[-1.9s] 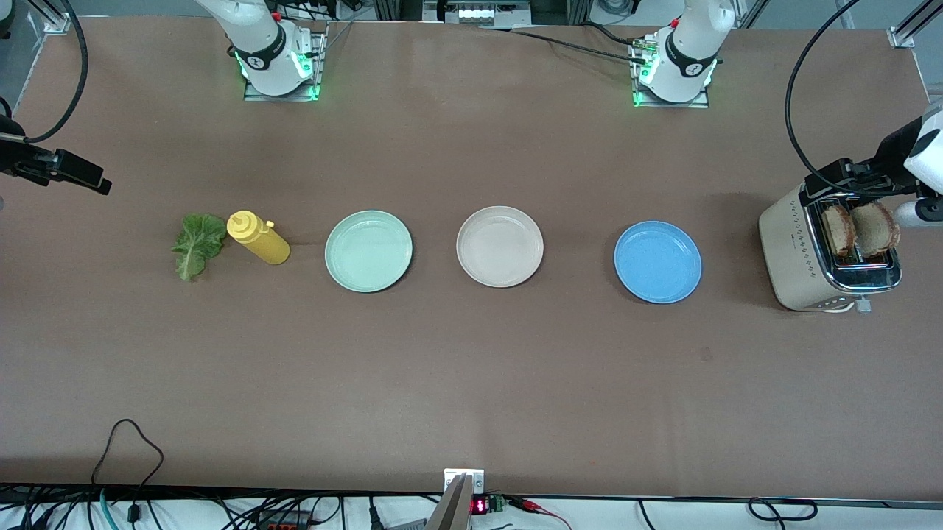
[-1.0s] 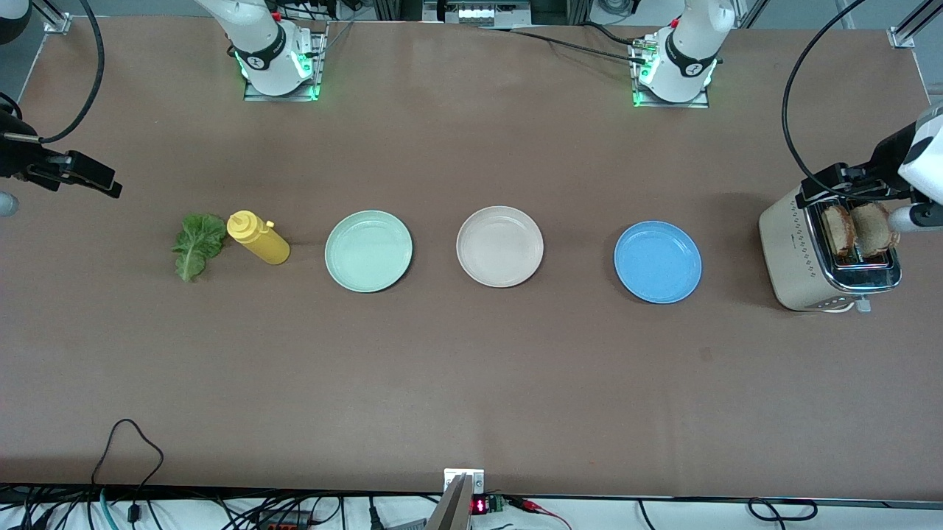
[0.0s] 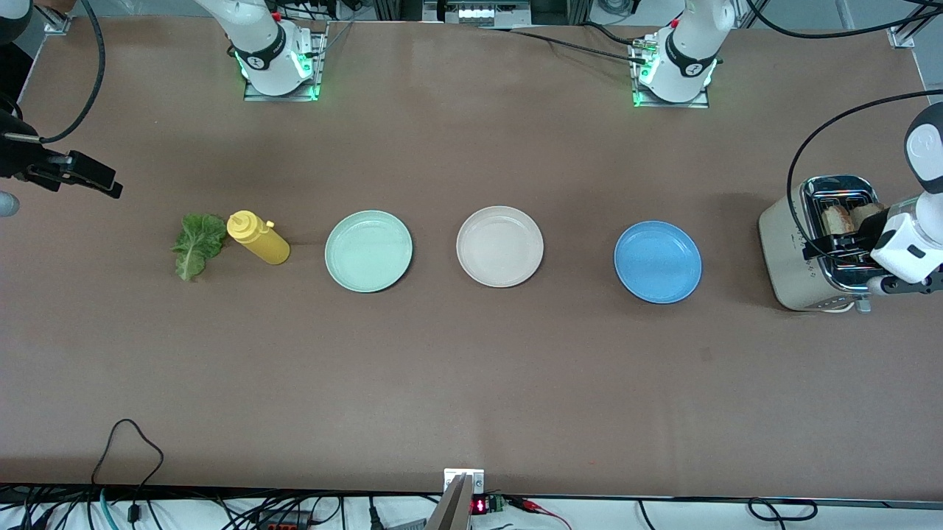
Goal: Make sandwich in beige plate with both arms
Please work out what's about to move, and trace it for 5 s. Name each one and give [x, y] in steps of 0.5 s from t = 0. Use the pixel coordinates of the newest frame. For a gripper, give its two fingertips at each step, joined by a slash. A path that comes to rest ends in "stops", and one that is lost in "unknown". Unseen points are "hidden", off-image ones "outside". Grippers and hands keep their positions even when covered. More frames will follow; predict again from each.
bread slice: [838, 231] [838, 231] [838, 231] [838, 231] [839, 231] [841, 231] [845, 230] [812, 222] [735, 205] [633, 215] [541, 233]
robot's left gripper: [806, 255]/[853, 250] [810, 242]/[858, 238] [812, 223]/[858, 224] [817, 220]/[862, 223] [814, 219]/[851, 222] [823, 221]/[835, 222] [838, 219]/[842, 220] [849, 211]/[854, 212] [786, 181]/[791, 182] [625, 195]/[629, 197] [550, 222]/[553, 222]

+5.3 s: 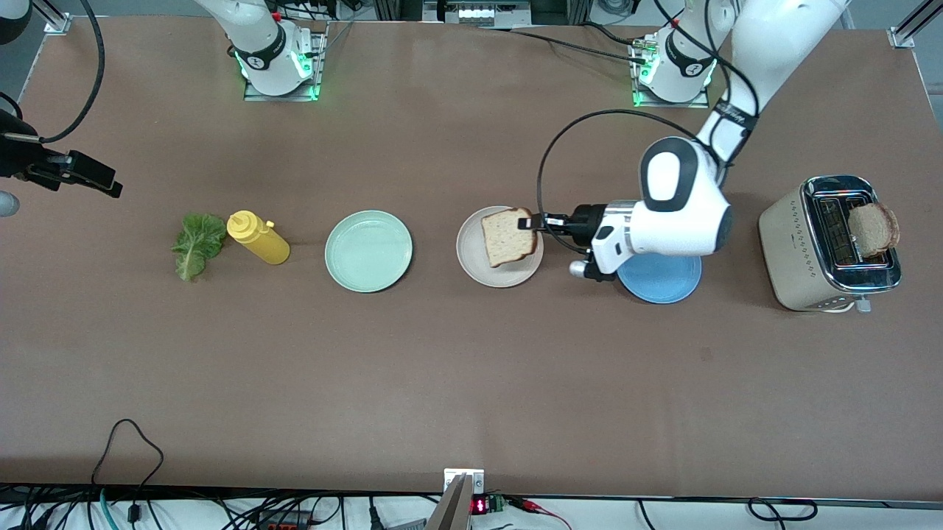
robot's left gripper: [519, 223]/[521, 224] [515, 230]/[517, 232] [515, 226]/[517, 228] [513, 224]/[514, 226] [516, 227]/[517, 229] [508, 226]/[515, 237] [506, 225]/[519, 249] [528, 233]/[542, 255] [563, 237]/[579, 262] [641, 244]/[664, 265] [718, 258]/[753, 274]
robot's right gripper: [60, 185]/[116, 192] [59, 185]/[115, 192] [51, 185]/[101, 194] [52, 188]/[101, 198] [65, 193]/[114, 202] [111, 204]/[153, 201] [120, 207]/[161, 199] [121, 208]/[161, 200] [136, 210]/[174, 191] [163, 220]/[191, 191] [182, 237]/[203, 201]

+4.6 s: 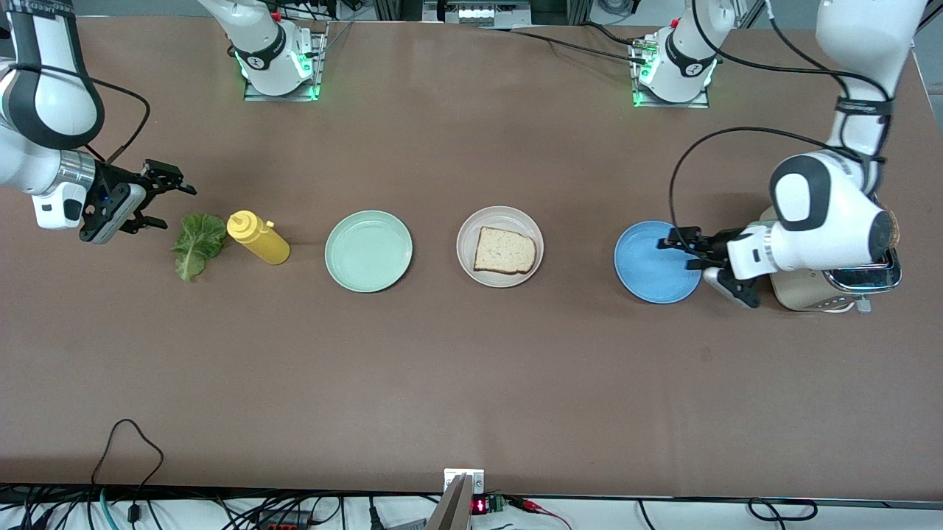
robot's left gripper: [659, 245]/[686, 265] [733, 262]/[771, 278] [775, 277]/[825, 285] [812, 259]/[868, 259] [815, 237]/[874, 234] [815, 216]/[874, 214] [810, 216]/[868, 214] [811, 214]/[869, 212] [817, 209]/[876, 207] stops
robot's right gripper: [165, 224]/[192, 193] [191, 243]/[210, 205] [207, 249]/[221, 210] [225, 249]/[236, 210] [240, 253]/[251, 214] [245, 253]/[255, 215] [249, 254]/[259, 216] [255, 257]/[265, 219] [261, 257]/[270, 222] [265, 253]/[272, 230] [266, 264]/[274, 239]

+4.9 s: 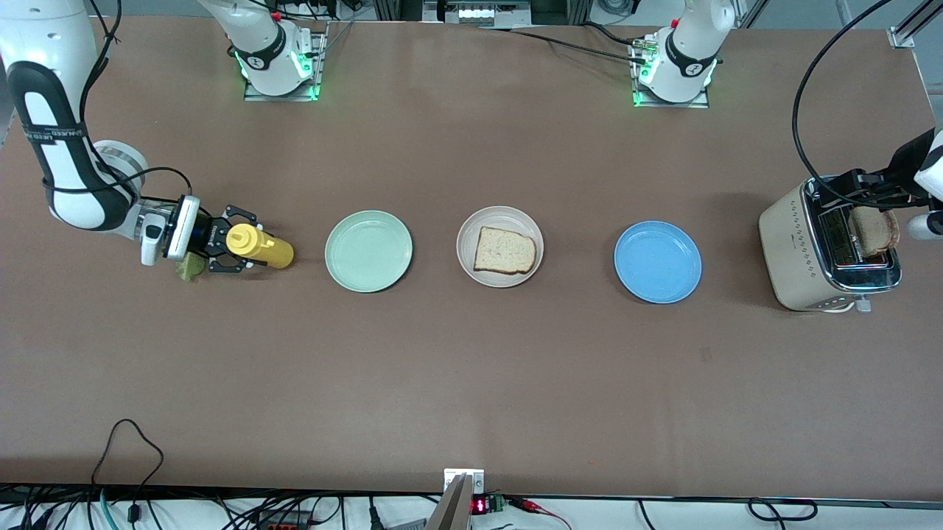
yellow mustard bottle: [261, 246] [271, 246] [284, 245] [311, 240] [338, 235] [367, 226] [389, 210] [406, 206] [414, 212] [424, 218] [437, 228]
robot's left gripper: [817, 209]/[876, 206] [820, 209]/[879, 205] [819, 208]/[878, 205] [816, 205]/[875, 203] [809, 198]/[869, 197] [809, 198]/[868, 197] [811, 198]/[871, 196] [811, 198]/[870, 197] [810, 198]/[869, 197] [805, 189]/[863, 188] [792, 187]/[847, 188]
robot's right gripper: [267, 262]/[274, 238] [271, 267]/[280, 242] [285, 260]/[297, 236] [298, 248]/[314, 227] [322, 238]/[344, 222] [347, 238]/[364, 220] [382, 221]/[394, 202] [397, 221]/[407, 202] [408, 225]/[416, 206] [412, 231]/[421, 212] [428, 241]/[438, 223]

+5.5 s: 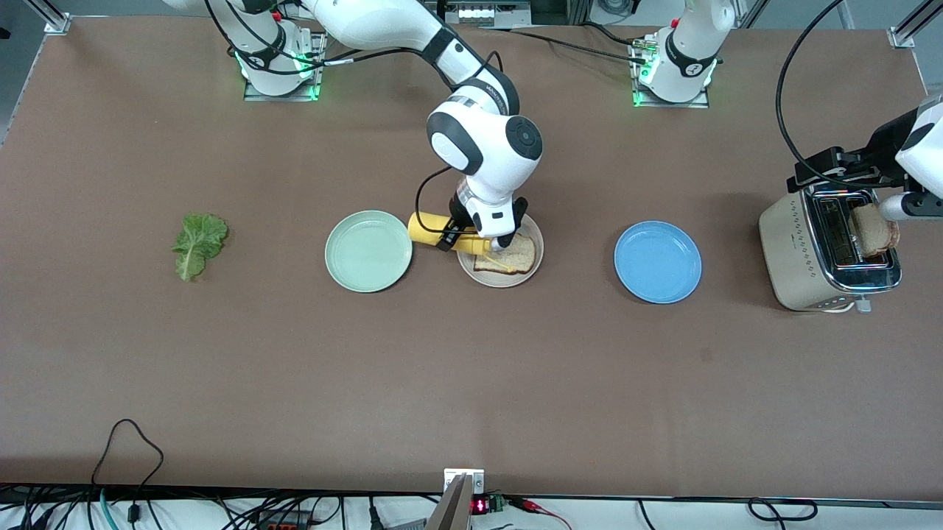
yellow mustard bottle: [449, 234] [447, 229] [433, 231] [381, 240] [307, 245] [268, 242] [251, 237] [246, 234] [253, 235] [265, 240] [268, 242]
robot's right gripper: [439, 247]/[449, 229] [436, 242]/[446, 224] [430, 240]/[440, 222] [362, 249]/[381, 230] [266, 250]/[286, 230] [253, 256]/[271, 235] [245, 256]/[257, 231] [250, 248]/[256, 224] [265, 254]/[271, 232] [271, 256]/[276, 234] [274, 258]/[279, 236]

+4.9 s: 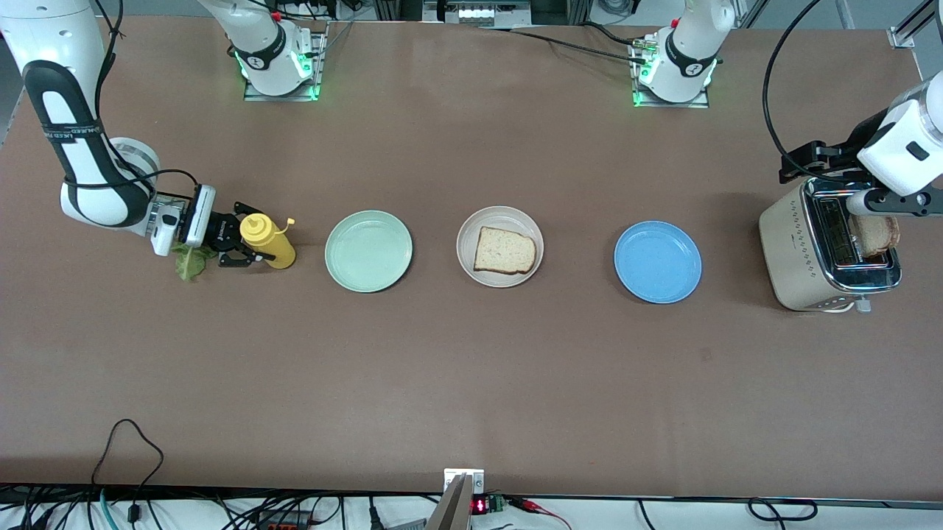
robot's left gripper: [783, 177]/[841, 178] [785, 174]/[843, 175] [788, 199]/[846, 200] [785, 211]/[844, 212] stops
robot's right gripper: [274, 257]/[279, 235] [274, 258]/[279, 236] [271, 261]/[277, 236] [261, 267]/[271, 231] [232, 268]/[244, 231] [178, 257]/[195, 220] [129, 242]/[157, 214] [105, 232]/[144, 225] [121, 229]/[161, 238] [139, 243]/[178, 252] [160, 251]/[197, 259]

